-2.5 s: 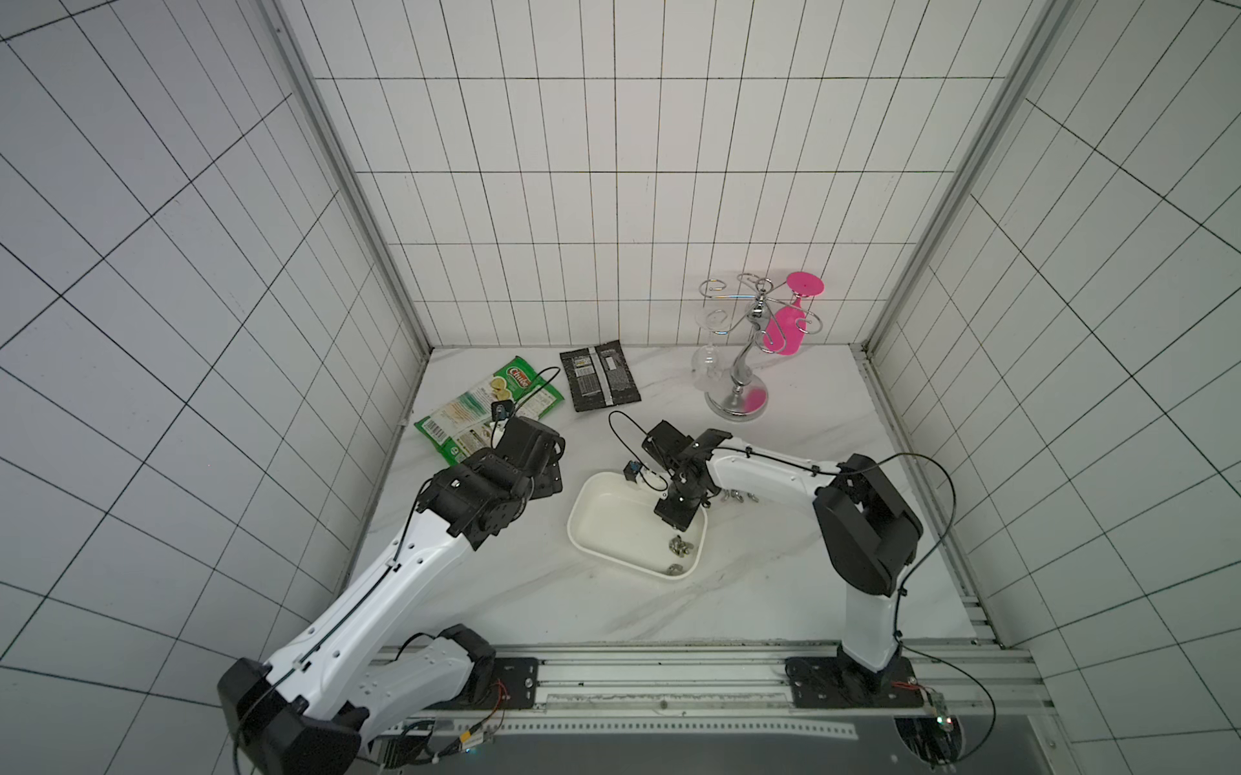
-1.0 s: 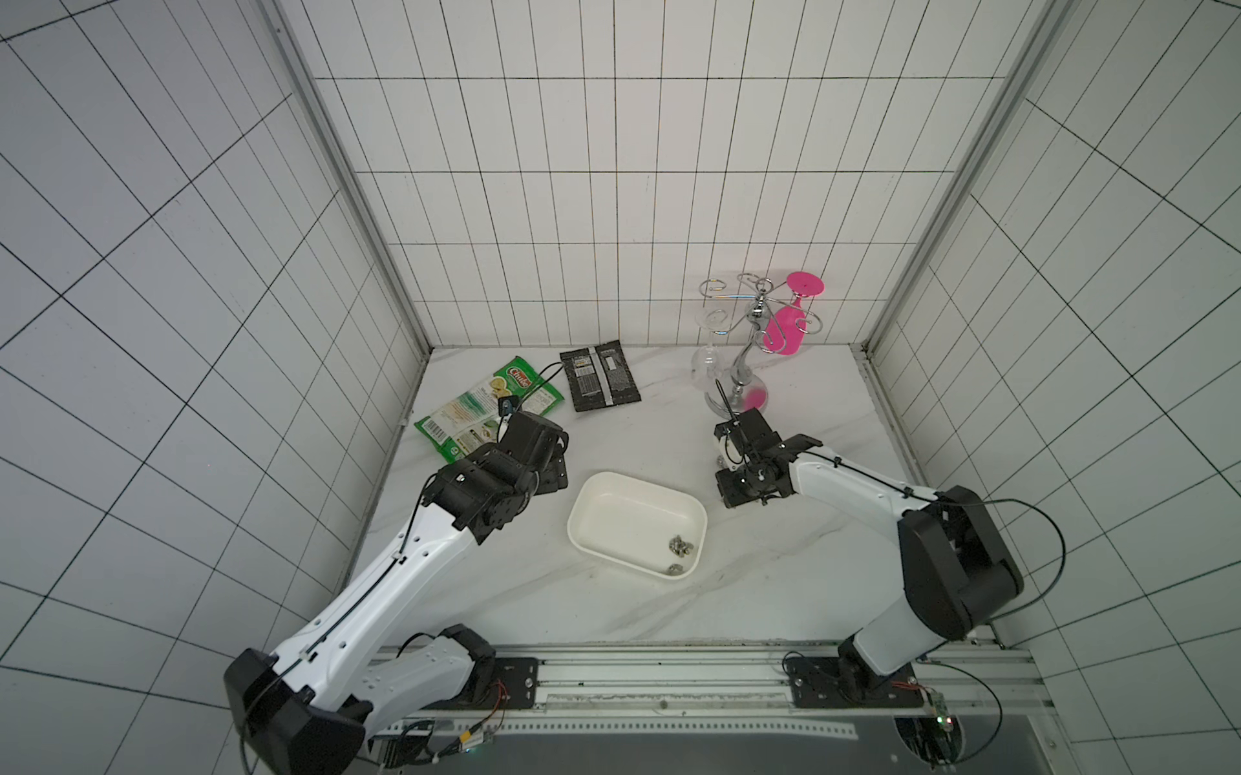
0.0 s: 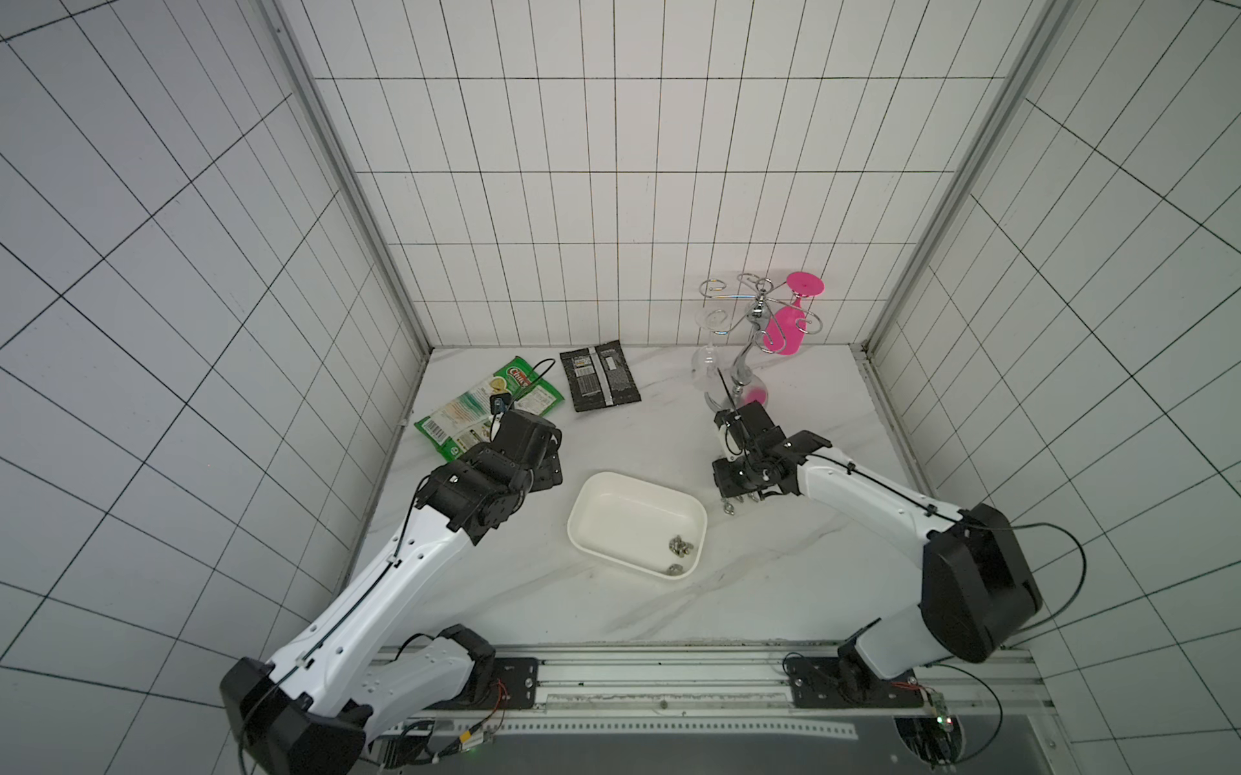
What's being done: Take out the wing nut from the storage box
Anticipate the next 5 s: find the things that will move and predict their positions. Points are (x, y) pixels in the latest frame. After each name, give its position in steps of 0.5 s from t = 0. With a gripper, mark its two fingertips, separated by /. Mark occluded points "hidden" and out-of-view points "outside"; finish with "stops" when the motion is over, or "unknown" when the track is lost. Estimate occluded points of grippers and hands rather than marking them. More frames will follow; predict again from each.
metal wing nut: (677, 542) (677, 542) (677, 542) (675, 541) (665, 532) (665, 514) (666, 514) (667, 515) hidden hidden hidden
metal wing nut: (686, 548) (686, 548) (686, 548) (683, 546) (675, 536) (675, 515) (675, 516) (675, 517) hidden hidden hidden
metal wing nut: (677, 548) (677, 548) (677, 548) (675, 546) (665, 538) (665, 519) (665, 521) (665, 523) hidden hidden hidden
metal wing nut: (675, 568) (675, 568) (675, 568) (669, 566) (668, 557) (677, 539) stops
robot's right gripper: (716, 483)/(729, 480) (695, 506)/(718, 510) (695, 517)/(711, 521) (698, 519)/(703, 520) (683, 504)/(687, 504) (672, 485)/(676, 484) (668, 488)/(675, 481) (664, 485)/(676, 468) (661, 524)/(667, 509) stops

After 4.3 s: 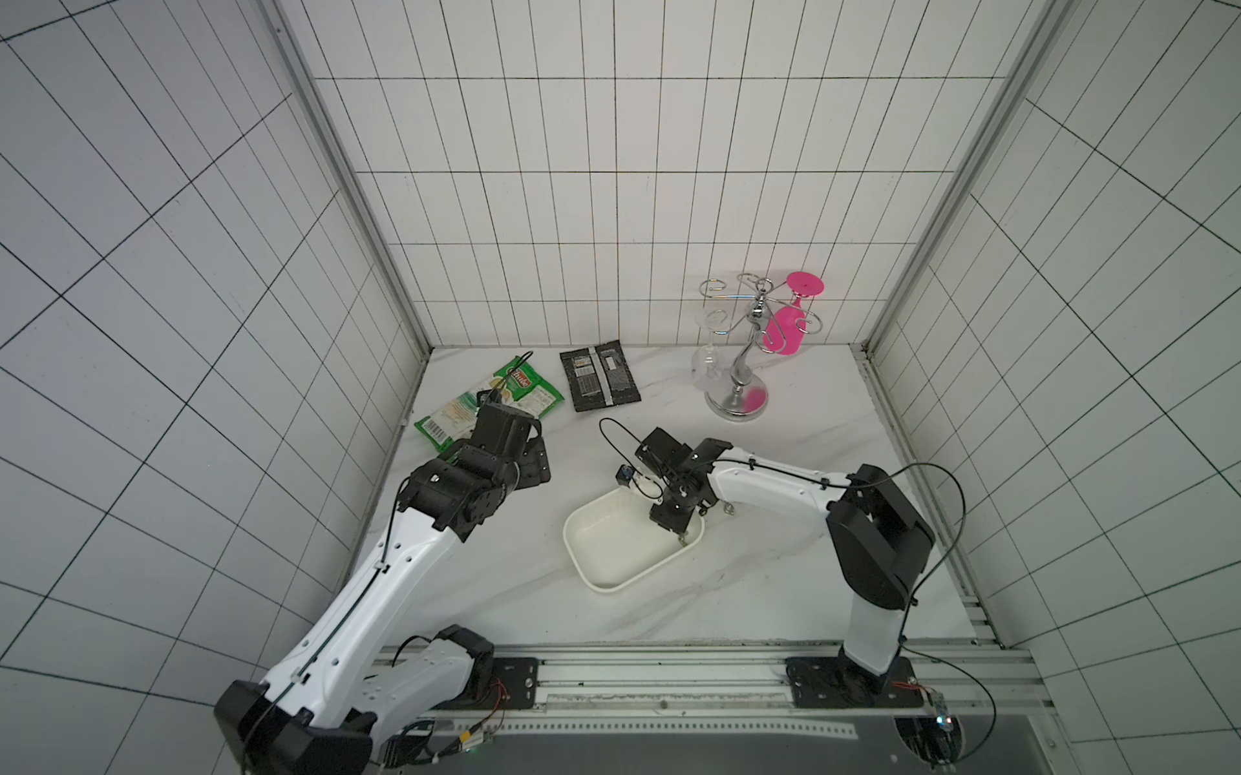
robot's right gripper: (662, 523)/(668, 510) (660, 516)/(666, 505) (662, 514)/(663, 511) (666, 480)/(667, 478) (702, 472)/(705, 470) (659, 494)/(661, 492) (649, 508)/(652, 504) (644, 493)/(658, 481) (652, 523)/(668, 508) stops

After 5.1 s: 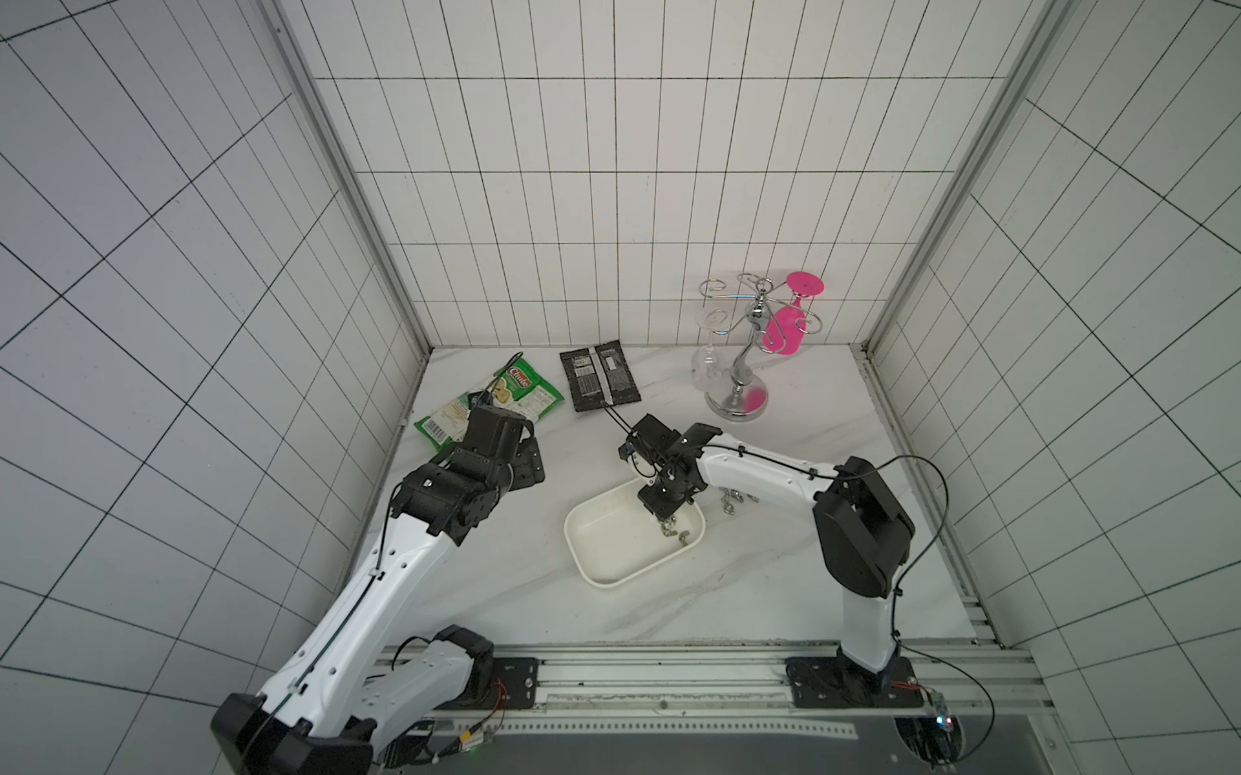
robot's right gripper: (654, 511)/(662, 502) (658, 522)/(670, 508) (659, 522)/(667, 513) (654, 502)/(660, 496) (646, 503)/(654, 493) (632, 507)/(642, 498) (634, 506)/(638, 502) (644, 497)/(647, 494) (732, 491)/(736, 490) (746, 501)/(750, 500) (742, 507)/(746, 507)

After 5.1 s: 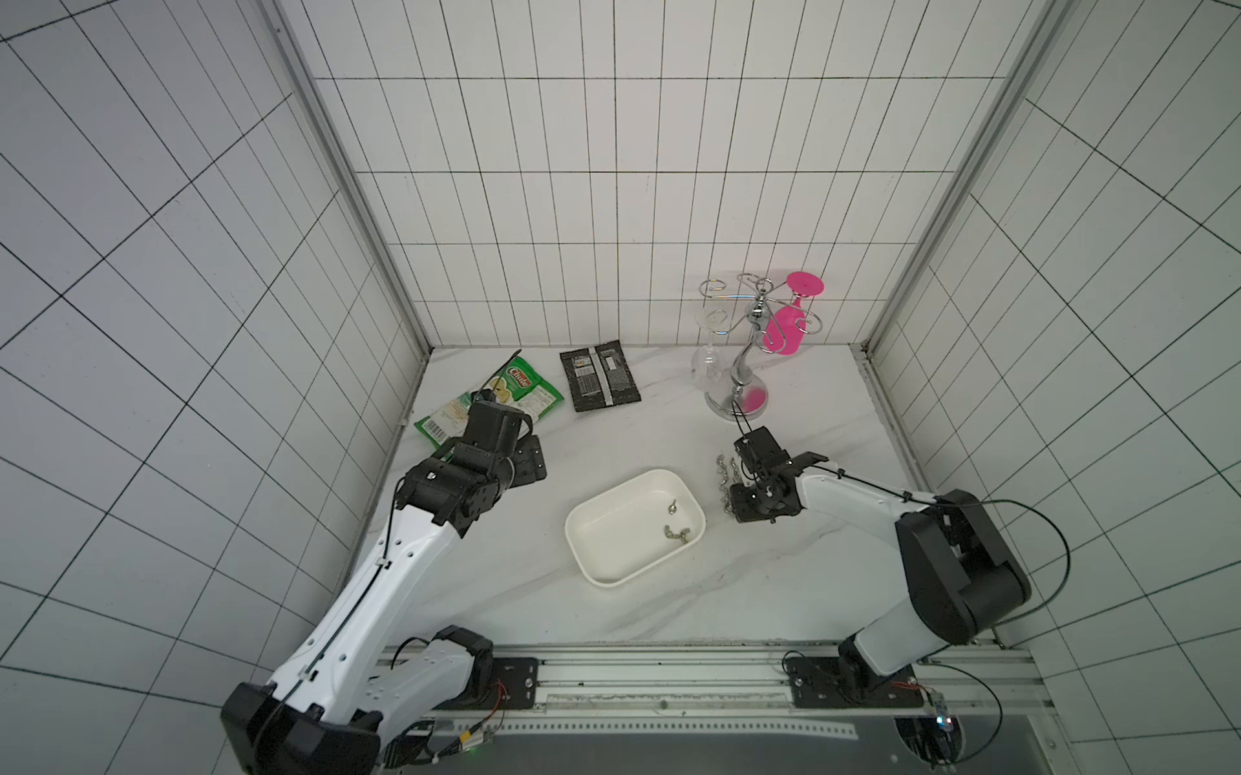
robot's right gripper: (743, 510)/(747, 509) (739, 509)/(747, 509) (726, 488)/(742, 485) (671, 483)/(688, 479) (658, 498)/(676, 497) (658, 510)/(675, 510) (669, 512)/(677, 513) (671, 507)/(674, 507) (716, 475)/(719, 476) (766, 516)/(769, 517) (759, 518)/(762, 518)

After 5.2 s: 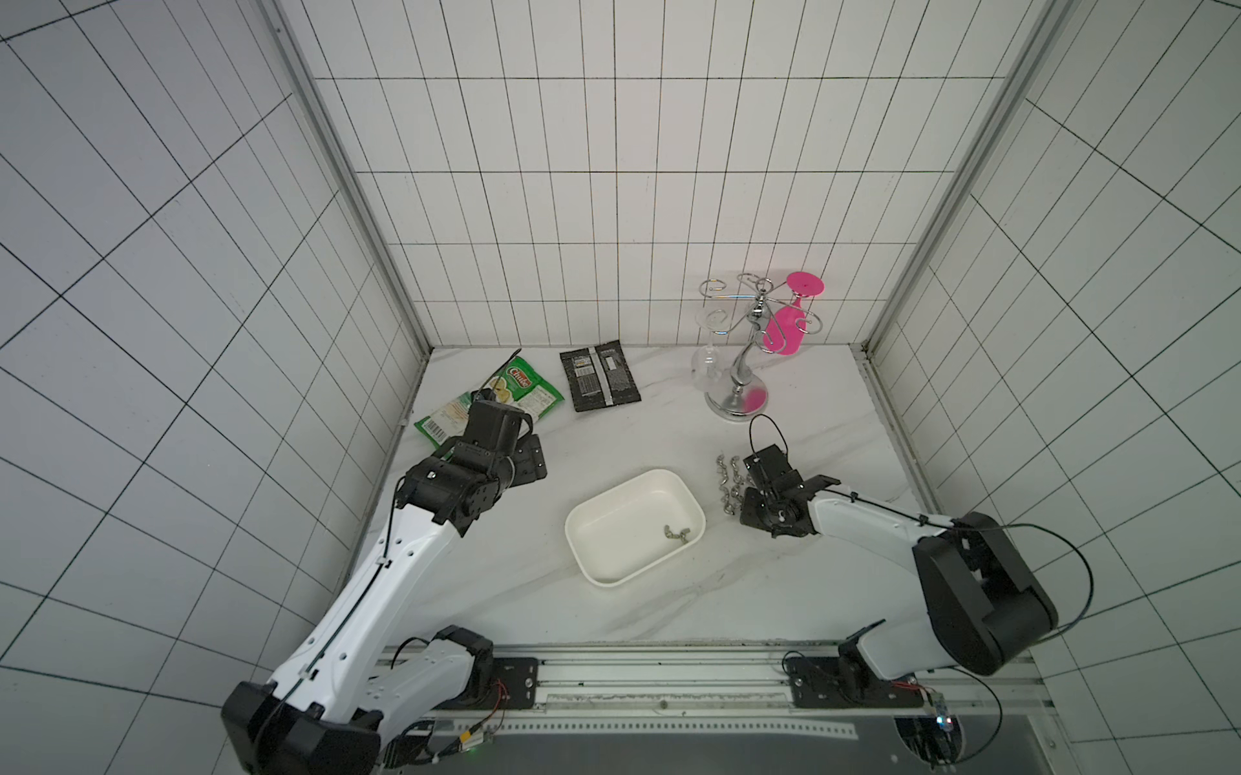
metal wing nut: (671, 533) (671, 533) (671, 533) (669, 532) (664, 528) (661, 515) (660, 510) (662, 503) (663, 502) hidden hidden
metal wing nut: (683, 537) (683, 537) (683, 537) (681, 535) (676, 529) (670, 513) (667, 502) (667, 496) (669, 494) hidden hidden
robot's right gripper: (756, 515)/(758, 516) (754, 510)/(762, 513) (736, 491)/(756, 499) (687, 511)/(709, 521) (688, 524)/(692, 526) (682, 498)/(686, 498) (679, 491)/(683, 489) (673, 479)/(676, 475) (677, 474)/(689, 458) (661, 505)/(668, 490) (665, 510)/(673, 496)

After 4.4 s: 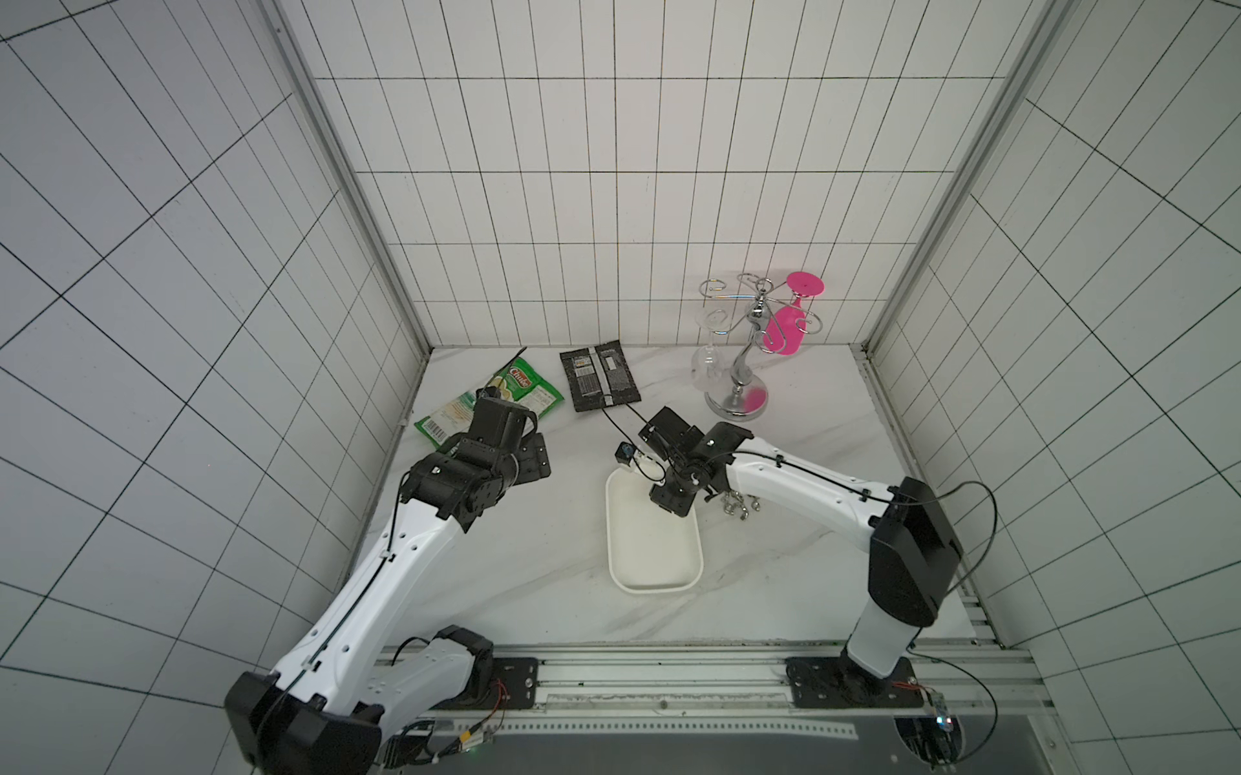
robot's right gripper: (661, 500)/(669, 484) (665, 513)/(672, 498) (660, 508)/(667, 496) (661, 507)/(662, 504) (661, 489)/(664, 487) (721, 467)/(724, 466) (734, 523)/(737, 523) (725, 528)/(732, 526) (702, 487)/(714, 483) (662, 497)/(673, 489) (666, 496)/(677, 488)

